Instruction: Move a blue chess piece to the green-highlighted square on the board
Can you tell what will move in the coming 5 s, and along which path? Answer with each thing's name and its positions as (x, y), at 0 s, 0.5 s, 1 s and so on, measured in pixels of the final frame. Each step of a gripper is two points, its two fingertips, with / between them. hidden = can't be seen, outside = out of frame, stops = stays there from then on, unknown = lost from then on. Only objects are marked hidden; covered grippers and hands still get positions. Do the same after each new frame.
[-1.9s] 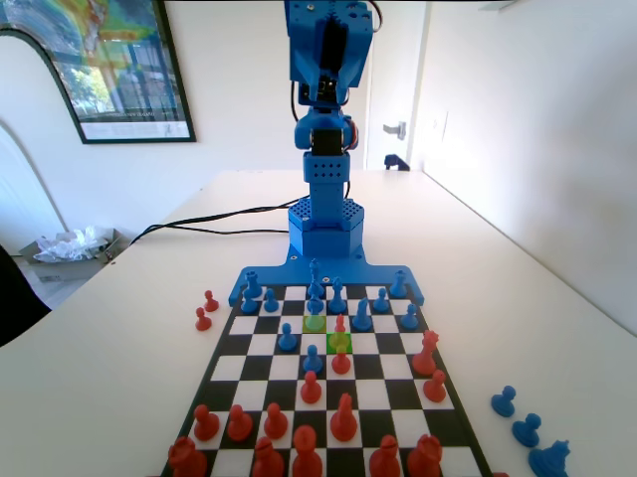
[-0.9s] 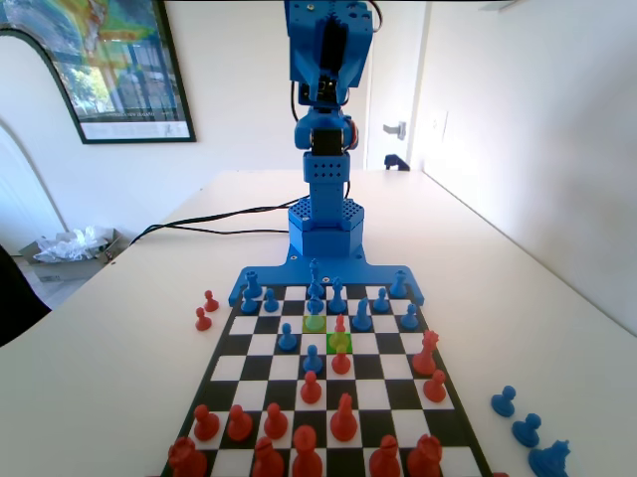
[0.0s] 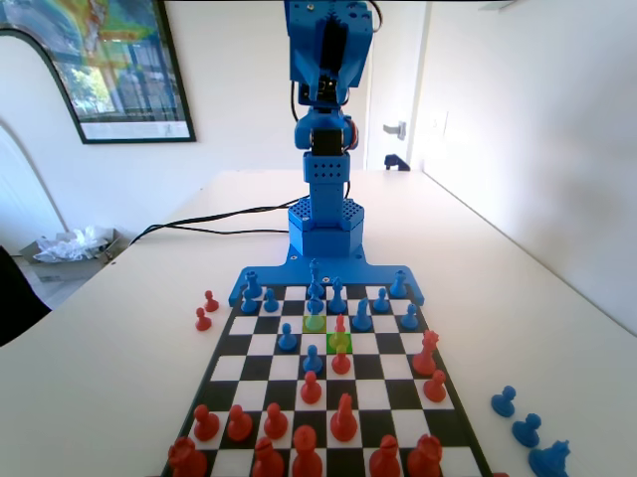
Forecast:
gripper: (328, 137)/(330, 128) (329, 135)/(329, 135) (335, 122)/(335, 122) (344, 172)/(344, 172) (356, 262)/(356, 262) (355, 303)/(351, 310) (352, 320)/(349, 328) (344, 330)/(340, 340) (344, 339)/(339, 350) (343, 344)/(339, 355) (344, 348)/(343, 351)

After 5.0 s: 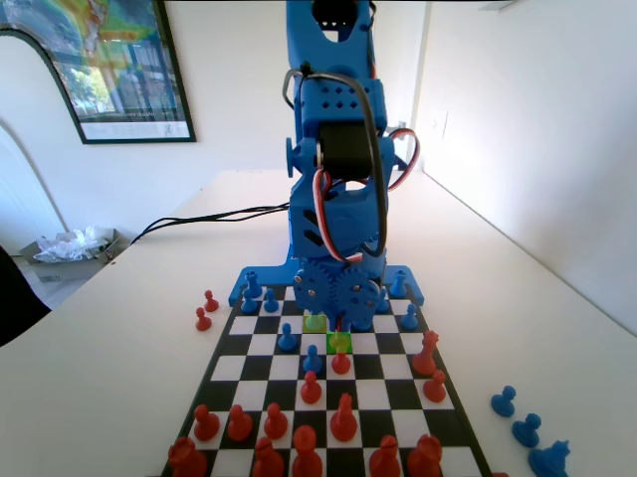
red chess knight: (339, 334) (334, 330) (286, 288) (214, 259) (170, 288) (181, 309) (199, 323) (197, 331) (190, 333) (186, 337) (185, 338)
gripper: (344, 348)/(343, 351) (339, 339)/(339, 342) (296, 300)/(294, 302) (215, 275)/(212, 275) (180, 304)/(177, 305) (191, 335)/(188, 336) (202, 340)/(199, 342) (201, 349)/(198, 350) (193, 350)/(190, 352) (192, 354)/(183, 358) (207, 341)/(194, 348)

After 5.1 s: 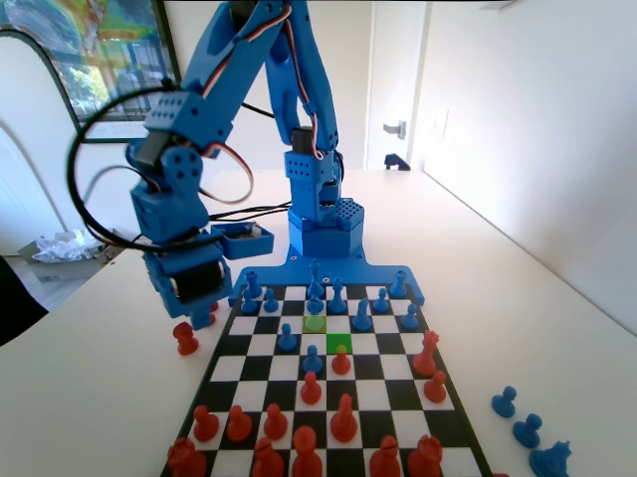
gripper: (202, 339)/(187, 346) (200, 318)/(188, 323) (272, 290)/(265, 295) (316, 296)/(313, 302) (312, 314)/(310, 320) (316, 320)/(314, 326) (313, 325)/(310, 333) (317, 326)/(315, 333) (317, 327)/(315, 334) (314, 333)/(311, 340) (314, 334)/(311, 341)

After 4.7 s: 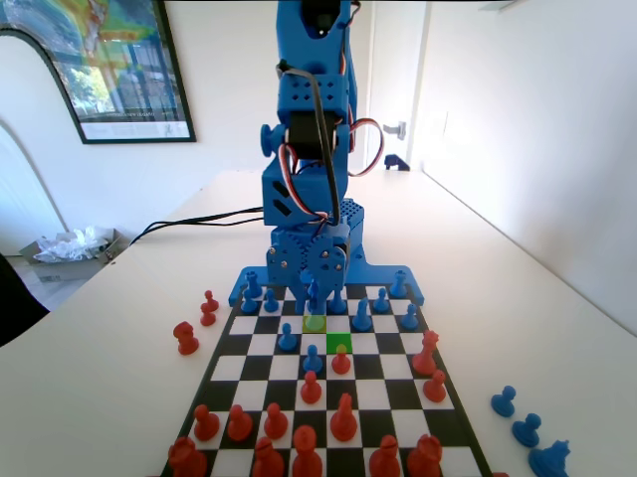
blue chess pawn: (315, 318) (315, 318) (313, 317) (312, 315) (328, 319) (331, 329) (337, 332) stops
gripper: (314, 333)/(311, 340) (314, 332)/(312, 338) (314, 329)/(313, 332) (313, 329)/(312, 332) (333, 334)/(332, 336) (335, 345)/(334, 348) (341, 352)/(340, 355) (342, 350)/(341, 353) (340, 351)/(338, 365) (337, 353)/(331, 371) (325, 308)/(325, 308)

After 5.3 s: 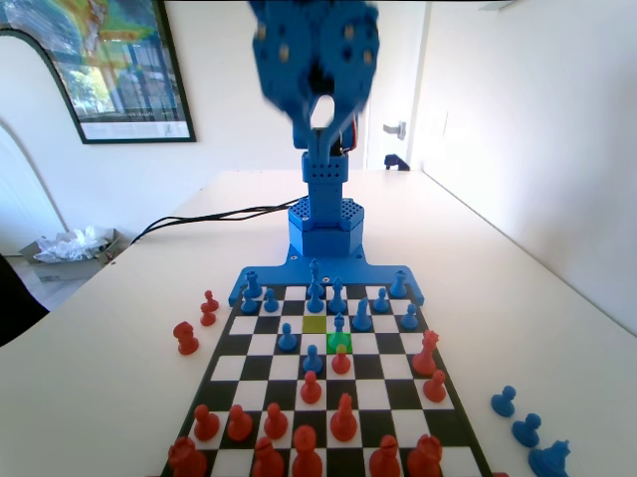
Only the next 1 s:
gripper: (322, 224)/(322, 224) (327, 140)/(327, 140) (325, 160)/(326, 160)

